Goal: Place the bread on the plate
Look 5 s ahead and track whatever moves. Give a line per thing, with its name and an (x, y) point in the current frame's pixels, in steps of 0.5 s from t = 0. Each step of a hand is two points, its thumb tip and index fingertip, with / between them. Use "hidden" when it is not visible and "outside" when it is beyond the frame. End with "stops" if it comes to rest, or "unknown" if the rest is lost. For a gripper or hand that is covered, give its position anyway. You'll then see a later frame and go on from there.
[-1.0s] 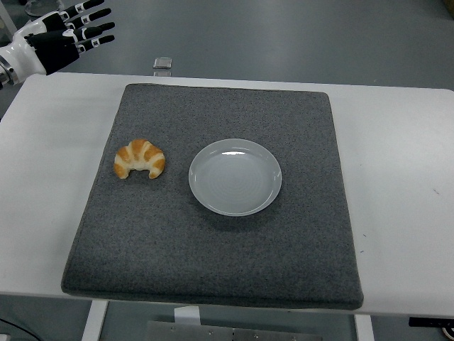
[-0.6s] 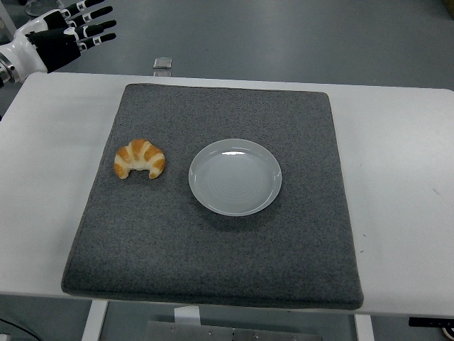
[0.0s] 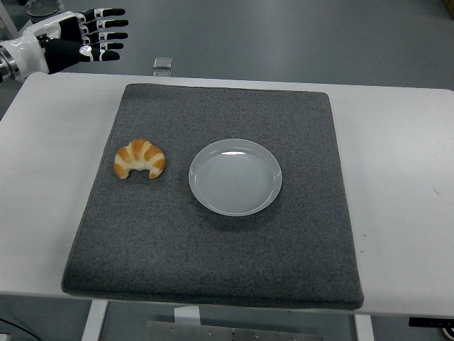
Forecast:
croissant bread: (140, 158) (140, 158) (140, 158) (140, 158) (140, 158) (140, 158) (140, 158) (140, 158) (139, 156) (136, 119) (163, 88)
black and white robot hand: (119, 56)/(125, 11) (120, 98)/(139, 45) (116, 118)/(141, 67) (113, 147)/(147, 98) (125, 166)/(158, 120) (138, 174)/(169, 130) (143, 176)/(171, 138) (143, 174)/(167, 150) (145, 169)/(164, 151) (141, 131)/(162, 114) (167, 103)/(191, 85)

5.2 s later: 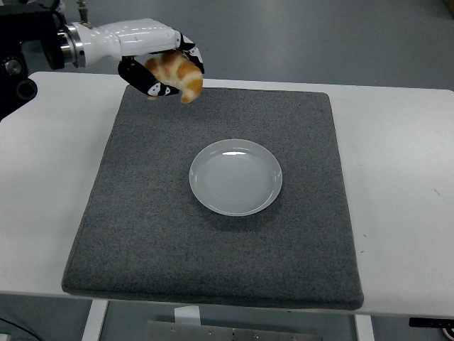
croissant bread: (175, 75) (225, 102) (234, 135) (230, 167) (231, 174) (231, 176) (232, 172) stops
black and white robot hand: (179, 92)/(204, 72) (228, 117)/(255, 101) (235, 148)/(262, 135) (231, 176)/(255, 166) (232, 182)/(255, 172) (231, 185)/(256, 173) (226, 187)/(266, 158) (212, 153)/(251, 99) (180, 97)/(202, 36) (140, 59)/(149, 6) (112, 47)/(113, 6)
human hand on the right: outside outside outside outside outside outside outside outside (70, 26)/(79, 28) (70, 18)/(80, 18) (127, 11)/(133, 17)

